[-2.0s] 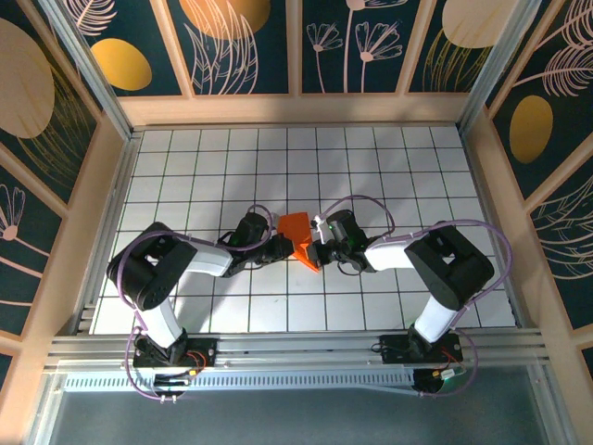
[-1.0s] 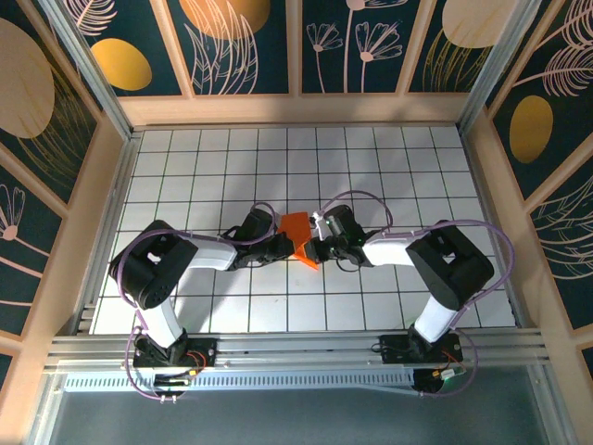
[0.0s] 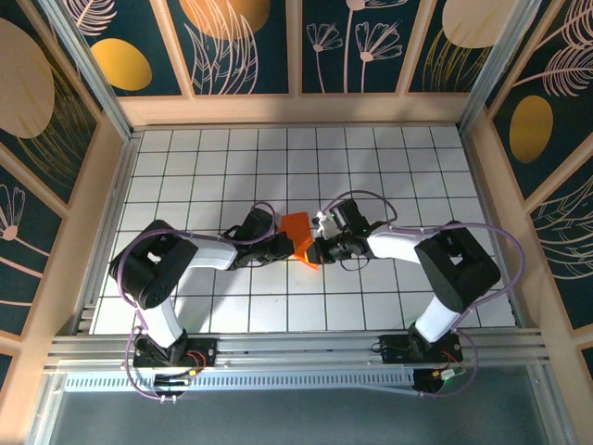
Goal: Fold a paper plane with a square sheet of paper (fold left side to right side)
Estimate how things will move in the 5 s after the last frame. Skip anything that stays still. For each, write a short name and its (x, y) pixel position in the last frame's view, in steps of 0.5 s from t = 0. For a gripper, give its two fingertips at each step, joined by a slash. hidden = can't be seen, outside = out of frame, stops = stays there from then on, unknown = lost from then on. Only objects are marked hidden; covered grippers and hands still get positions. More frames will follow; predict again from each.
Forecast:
robot's left gripper: (292, 250)/(292, 250) (292, 250)/(292, 250) (292, 250)/(292, 250) (292, 250)/(292, 250) (292, 249)/(292, 249) (293, 248)/(293, 248) (293, 248)/(293, 248) (292, 246)/(292, 246) (309, 256)/(309, 256) stops
robot's right gripper: (306, 259)/(307, 259) (307, 267)/(307, 267) (308, 268)/(308, 268) (311, 270)/(311, 270) (318, 274)/(318, 274) (309, 265)/(309, 265) (313, 267)/(313, 267) stops

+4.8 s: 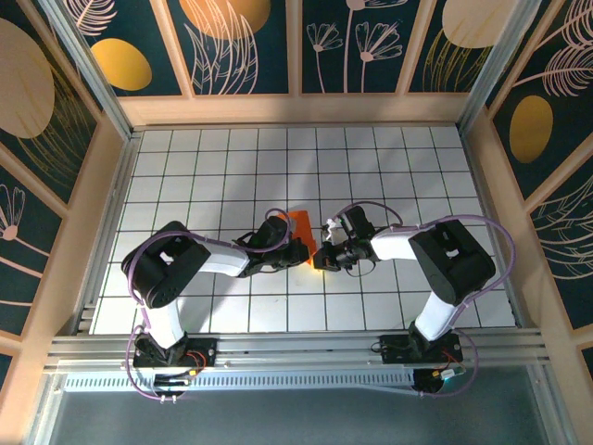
robot's left gripper: (307, 254)/(307, 254) (294, 245)/(294, 245) (268, 234)/(268, 234) (295, 246)/(295, 246) stops
robot's right gripper: (313, 268)/(314, 268) (313, 269)/(314, 269) (313, 269)/(314, 269) (313, 269)/(313, 269) (313, 268)/(313, 268) (315, 269)/(315, 269) (305, 263)/(305, 263) (303, 261)/(303, 261) (308, 265)/(308, 265) (320, 270)/(321, 270) (338, 251)/(344, 253)

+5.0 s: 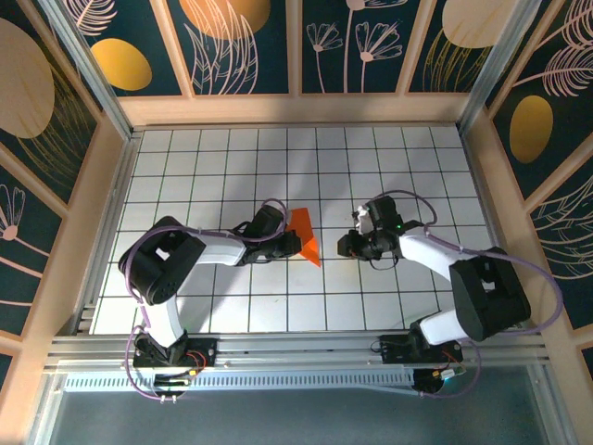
robot's left gripper: (299, 246)/(299, 246) (306, 229)/(309, 228) (268, 217)/(279, 213) (250, 235)/(262, 229) (255, 235)/(268, 228) (268, 227)/(280, 219) (283, 223)/(290, 218) (289, 218)/(289, 218) stops
robot's right gripper: (338, 252)/(343, 253) (344, 226)/(360, 231) (329, 227)/(342, 226) (316, 234)/(326, 231) (313, 236)/(314, 235) (316, 228)/(316, 228) (317, 227)/(318, 227) (320, 227)/(327, 224) (313, 230)/(326, 225) (305, 249)/(319, 242) (305, 248)/(317, 242)

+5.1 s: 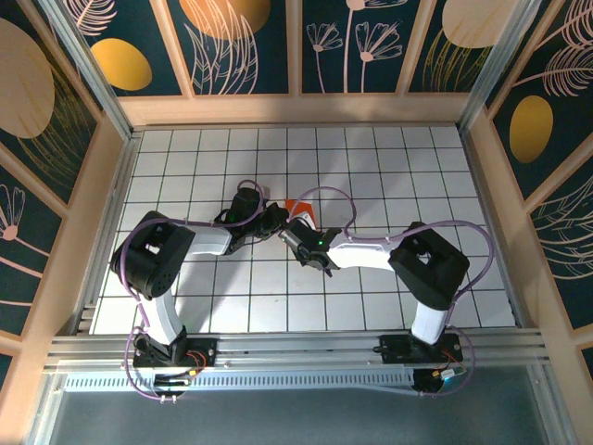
robot's left gripper: (290, 218)/(291, 218) (290, 218)/(290, 218) (291, 218)/(291, 218) (291, 218)/(291, 218) (277, 213)/(283, 208) (250, 214)/(258, 208) (262, 228)/(269, 223) (286, 231)/(293, 227) (291, 233)/(299, 228) stops
robot's right gripper: (306, 248)/(316, 242) (307, 246)/(314, 243) (307, 247)/(313, 243) (307, 247)/(312, 244) (310, 245)/(310, 245) (311, 249)/(311, 249) (311, 253)/(311, 252) stops

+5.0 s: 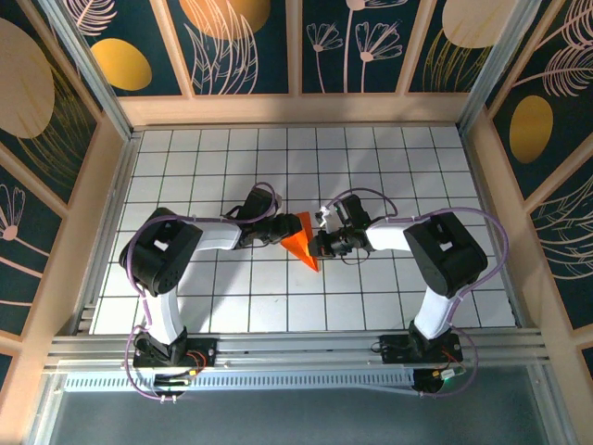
robot's right gripper: (307, 253)/(307, 253) (308, 246)/(313, 247) (309, 236)/(314, 238) (304, 236)/(309, 238) (304, 236)/(307, 237) (306, 237)/(306, 238) (310, 240)/(310, 240) stops

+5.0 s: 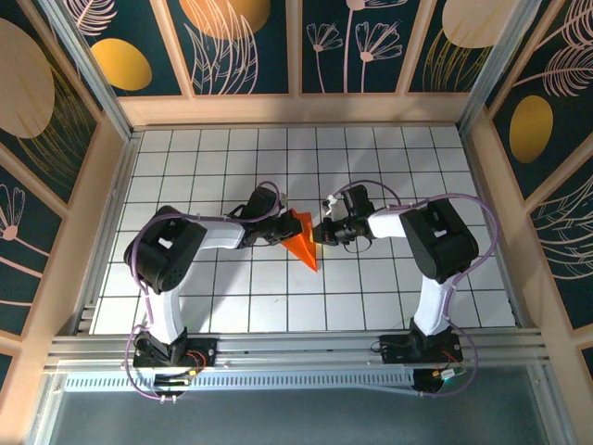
robot's right gripper: (311, 240)/(311, 240) (311, 241)/(311, 241) (311, 240)/(311, 240) (308, 226)/(314, 227) (314, 222)/(315, 222) (311, 245)/(311, 245) (306, 250)/(306, 251) (307, 262)/(307, 262) stops

